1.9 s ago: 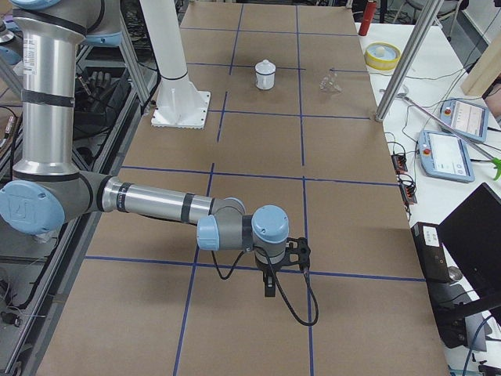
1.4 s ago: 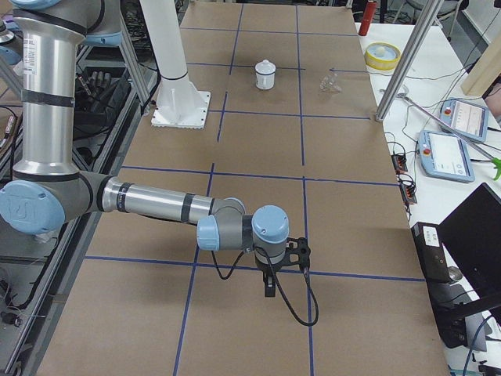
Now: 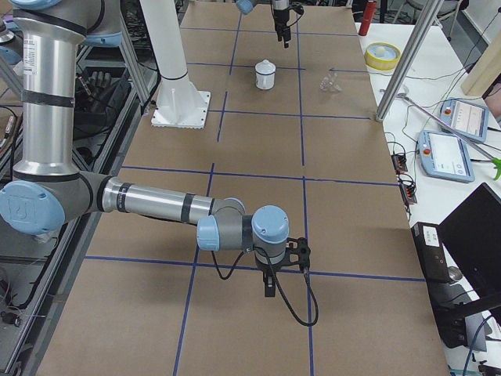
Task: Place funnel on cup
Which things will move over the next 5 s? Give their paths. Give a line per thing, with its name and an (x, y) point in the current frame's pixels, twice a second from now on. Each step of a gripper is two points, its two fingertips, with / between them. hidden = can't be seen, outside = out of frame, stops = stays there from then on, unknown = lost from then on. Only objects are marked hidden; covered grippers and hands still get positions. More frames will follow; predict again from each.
white cup lid: (265, 67) (265, 67) (265, 67) (265, 67) (265, 67) (265, 67) (265, 67) (262, 61) (259, 54) (256, 54) (252, 61)
robot's left gripper: (279, 47)/(285, 53) (271, 57)/(277, 64) (267, 61)/(272, 69) (266, 62)/(271, 70) (265, 63)/(270, 70) (264, 64)/(268, 71) (265, 66)/(267, 69) (265, 55)/(268, 58) (260, 49)/(263, 52) (251, 55)/(254, 58) (247, 64)/(250, 66)

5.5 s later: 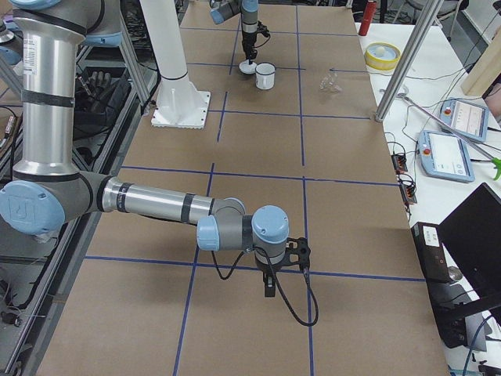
robot's left gripper: (248, 66)/(250, 69) (248, 68)/(251, 71) (248, 67)/(252, 71) (248, 63)/(254, 69) (268, 49)/(274, 54) (290, 50)/(299, 54) (306, 60)/(317, 57) (322, 67)/(335, 60) (323, 74)/(336, 66) (326, 78)/(339, 69) (330, 80)/(342, 72)

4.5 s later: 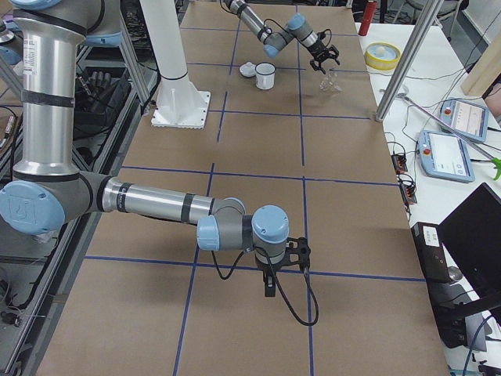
clear glass funnel: (330, 82) (330, 82) (330, 82) (332, 82) (313, 70) (294, 57) (280, 52) (272, 55) (265, 59) (265, 62) (265, 64)
robot's left gripper: (326, 78)/(339, 70) (330, 80)/(342, 72) (335, 80)/(341, 76) (339, 76)/(339, 76) (333, 66)/(334, 66) (306, 55)/(307, 55) (285, 57)/(285, 57) (276, 63)/(276, 63) (274, 65)/(274, 65) (272, 69)/(273, 69) (271, 71)/(272, 71)

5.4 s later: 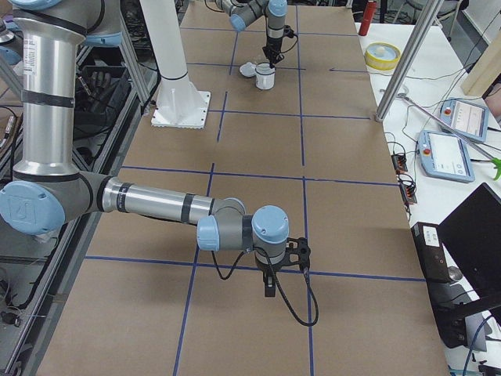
robot's left gripper: (271, 72)/(272, 72) (271, 73)/(272, 73) (272, 74)/(272, 75) (272, 74)/(273, 75) (269, 66)/(278, 74) (282, 45)/(288, 54) (291, 22)/(293, 30) (288, 3)/(288, 11) outside outside outside/(275, 1)

